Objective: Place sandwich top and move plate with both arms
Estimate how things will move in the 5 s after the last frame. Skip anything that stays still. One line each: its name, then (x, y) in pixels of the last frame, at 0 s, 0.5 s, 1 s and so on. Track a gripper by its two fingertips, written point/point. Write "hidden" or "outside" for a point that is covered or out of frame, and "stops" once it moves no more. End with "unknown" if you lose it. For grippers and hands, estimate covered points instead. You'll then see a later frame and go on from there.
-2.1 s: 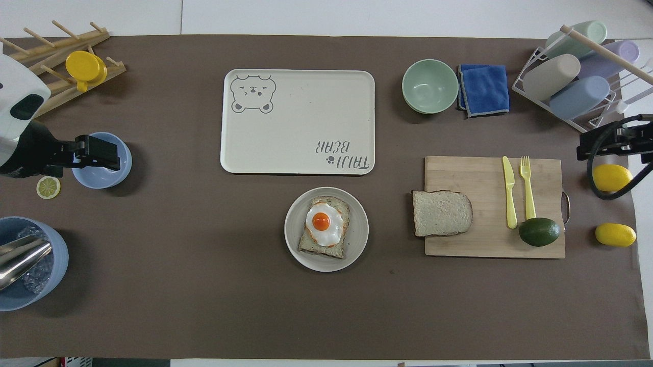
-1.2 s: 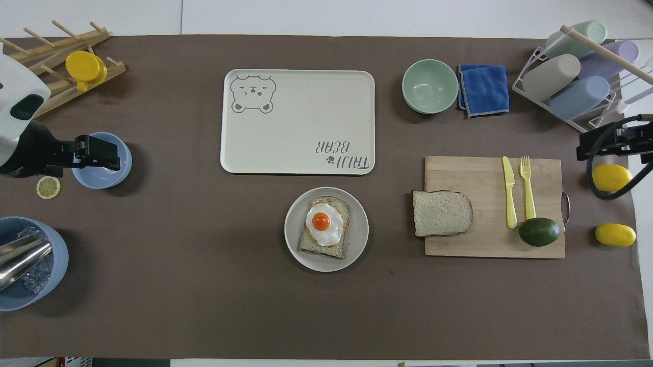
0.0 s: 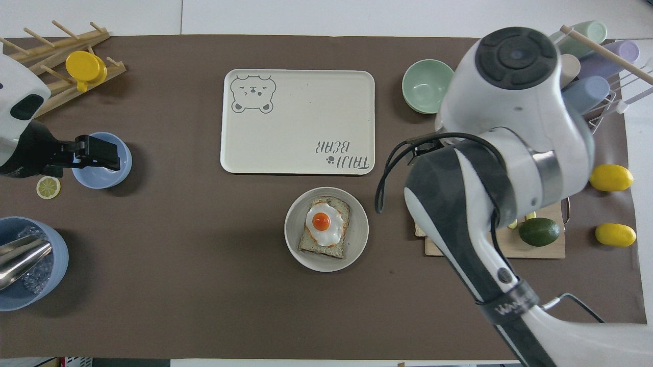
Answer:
plain bread slice: (442, 213) (442, 213) (442, 213) (442, 213) (442, 213) (442, 213) (445, 212) (410, 205) (345, 214) (329, 212) (328, 216)
robot's right gripper: (452, 152)/(407, 161) (420, 173)/(382, 184) (432, 184)/(396, 196) (436, 194)/(401, 205) (440, 207)/(406, 218) (445, 212)/(412, 223) (434, 216)/(421, 221) (404, 201)/(398, 203) (349, 219)/(345, 221) (330, 219)/(326, 220) (320, 223)/(310, 226)

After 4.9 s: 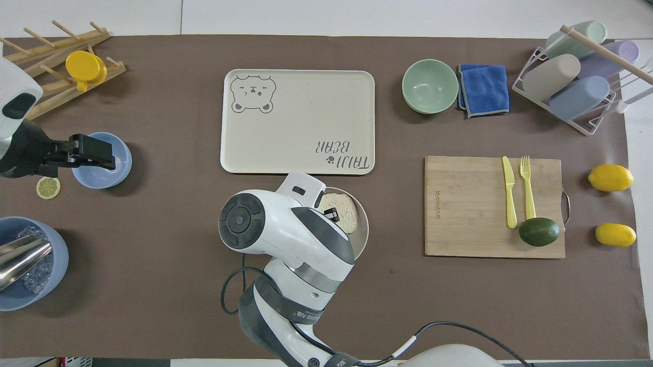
plain bread slice: (328, 216) (328, 217) (328, 217) (328, 217) (328, 217) (328, 217) (328, 217) (328, 217) (328, 217) (330, 218) (326, 199)
round white plate: (326, 229) (326, 229) (326, 229) (326, 229) (326, 229) (326, 229) (326, 229) (326, 229) (325, 230) (325, 230) (322, 212)
bread slice with fried egg: hidden hidden (324, 227) (324, 227) (324, 227) (324, 227) (324, 227) (324, 228) (323, 228) (322, 229) (320, 213)
robot's left gripper: (109, 162)/(54, 170) (109, 163)/(54, 171) (126, 175)/(73, 182) (203, 193)/(159, 197) (278, 222)/(239, 225) (295, 232)/(265, 234) (294, 232)/(276, 232) (293, 232)/(279, 232) (289, 230)/(286, 230) (288, 227)/(286, 227) (283, 215)/(281, 215)
robot's right gripper: (320, 223)/(314, 226) (326, 213)/(290, 224) (421, 165)/(376, 164) (507, 166)/(454, 165) (576, 180)/(520, 181) (608, 161)/(556, 166) (586, 176)/(534, 180) (583, 182)/(530, 188) (590, 184)/(537, 189) (606, 177)/(552, 179) (606, 177)/(553, 179)

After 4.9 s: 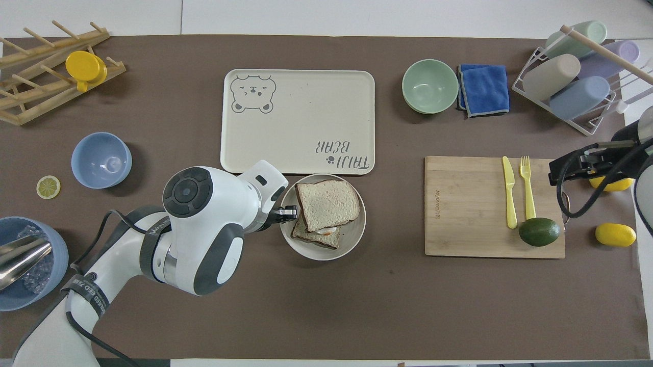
plain bread slice: (328, 204) (317, 161) (312, 130) (309, 109) (303, 101) stops
round white plate: (322, 217) (315, 175) (311, 145) (308, 123) (305, 114) stops
bread slice with fried egg: (320, 217) (313, 177) (309, 147) (306, 124) (303, 115) stops
robot's left gripper: (283, 216)/(282, 216) (278, 190)/(277, 190) (270, 141)/(269, 141) (265, 120)/(263, 121) (265, 119)/(264, 120) (254, 105)/(231, 113) (180, 87)/(142, 101) (113, 119)/(61, 132) (68, 185)/(4, 196) (89, 184)/(30, 193) (102, 156)/(47, 164)
robot's right gripper: (606, 177)/(553, 179) (611, 176)/(557, 177) (622, 173)/(567, 174) stops

